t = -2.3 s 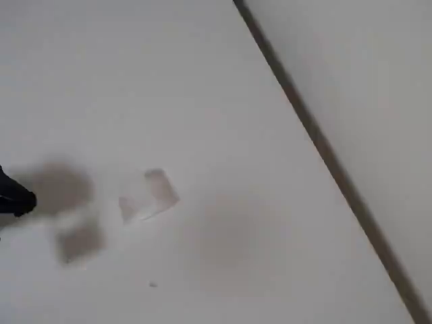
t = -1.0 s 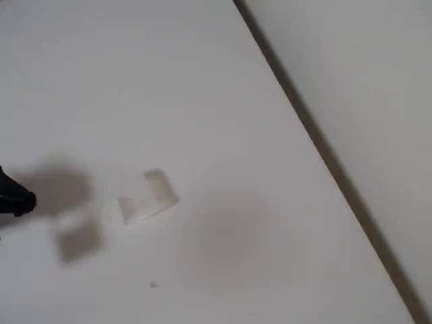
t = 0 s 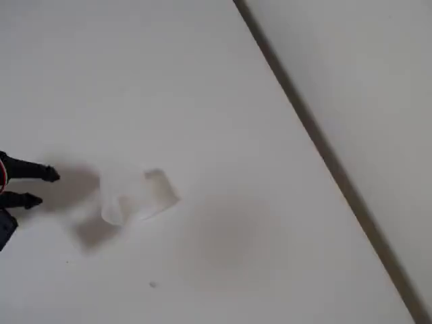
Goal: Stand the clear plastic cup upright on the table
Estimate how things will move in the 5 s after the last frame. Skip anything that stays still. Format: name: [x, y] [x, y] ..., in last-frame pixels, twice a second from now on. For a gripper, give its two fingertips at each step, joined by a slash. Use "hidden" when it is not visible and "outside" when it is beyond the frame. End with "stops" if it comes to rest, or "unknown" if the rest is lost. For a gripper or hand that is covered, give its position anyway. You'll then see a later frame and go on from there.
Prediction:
clear plastic cup: [132, 191] [132, 191] [131, 190] [130, 181] [127, 166] [120, 158] [110, 156] [99, 155] [111, 165] [122, 175] [136, 185]
black gripper: [59, 178]/[43, 201] [100, 179]/[75, 198] [140, 180]/[107, 196] [154, 168]/[118, 186] [149, 146]/[113, 171] [136, 136]/[110, 169] [119, 133]/[109, 174] [102, 131]/[107, 180] [114, 143]/[119, 189] [126, 154]/[130, 199] [127, 162]/[142, 214]

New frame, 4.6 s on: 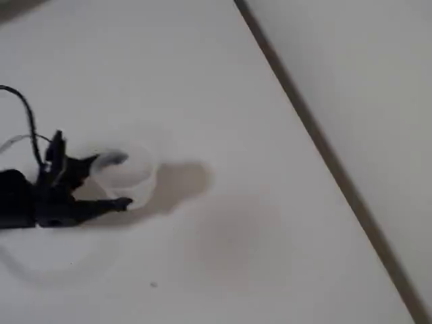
clear plastic cup: [124, 177] [139, 188] [144, 190] stops
black gripper: [128, 157]/[132, 200] [127, 163]/[145, 217] [112, 153]/[149, 219] [106, 134]/[127, 214] [103, 113]/[100, 210] [83, 140]/[78, 206] [59, 179]/[57, 202] [49, 195]/[49, 202] [49, 197]/[49, 204] stops

